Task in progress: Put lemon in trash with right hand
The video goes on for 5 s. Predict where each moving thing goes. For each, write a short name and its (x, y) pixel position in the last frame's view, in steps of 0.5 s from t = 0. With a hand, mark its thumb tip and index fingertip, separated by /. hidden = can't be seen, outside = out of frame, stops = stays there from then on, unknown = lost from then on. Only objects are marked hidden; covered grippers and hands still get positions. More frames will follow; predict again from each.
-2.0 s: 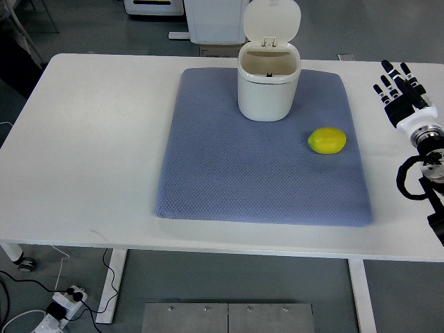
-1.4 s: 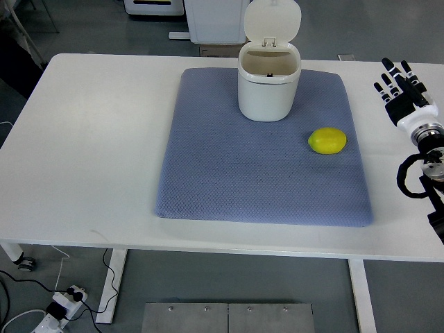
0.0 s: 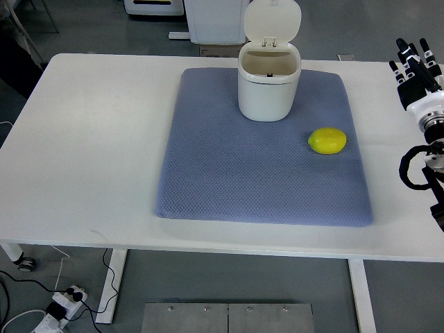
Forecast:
black and white robot hand: (400, 40)/(423, 40) (389, 62)/(411, 55) (375, 67)/(399, 40) (366, 77)/(380, 33) (365, 95)/(365, 40) (354, 114)/(344, 60) (340, 133)/(323, 80) (338, 149)/(318, 98) (333, 154)/(315, 111) (329, 152)/(312, 121) (325, 152)/(310, 130)

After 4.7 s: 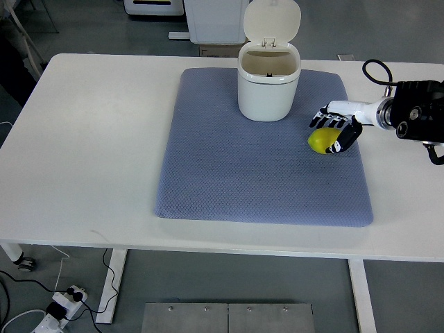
yellow lemon: (327, 141) (327, 142) (331, 137) (339, 120) (354, 78) (341, 52) (317, 41) (296, 35) (283, 36) (277, 31) (273, 35)
black and white robot hand: (327, 151)/(311, 126) (323, 153)/(309, 133) (323, 148)/(312, 130) (330, 129)/(321, 112) (344, 87)/(336, 67) (329, 59)/(324, 39) (304, 43)/(303, 24) (283, 34)/(286, 14) (270, 33)/(275, 14) (265, 26)/(272, 9) (263, 29)/(270, 13)

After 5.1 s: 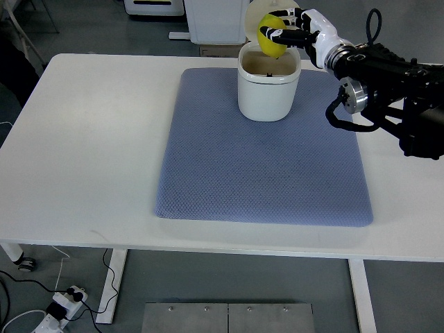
yellow lemon: (273, 36) (272, 41) (271, 45) (273, 48) (275, 48) hidden hidden hidden hidden hidden hidden
black and white robot hand: (262, 30)/(270, 13) (262, 34)/(271, 19) (262, 38)/(271, 23) (264, 40)/(274, 26) (266, 41)/(275, 26) (264, 46)/(280, 22) (288, 41)/(300, 17) (311, 37)/(327, 13) (329, 40)/(361, 15) (347, 45)/(383, 32) (365, 48)/(397, 50)

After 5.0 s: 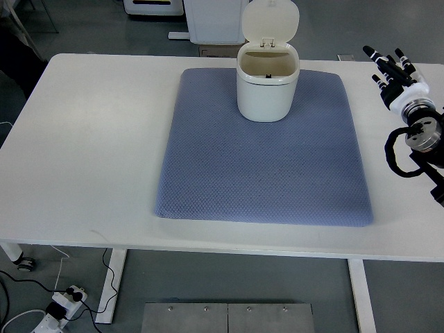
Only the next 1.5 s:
black and white robot hand: (366, 49)/(398, 51) (361, 55)/(389, 58) (355, 62)/(380, 66) (352, 66)/(375, 70)

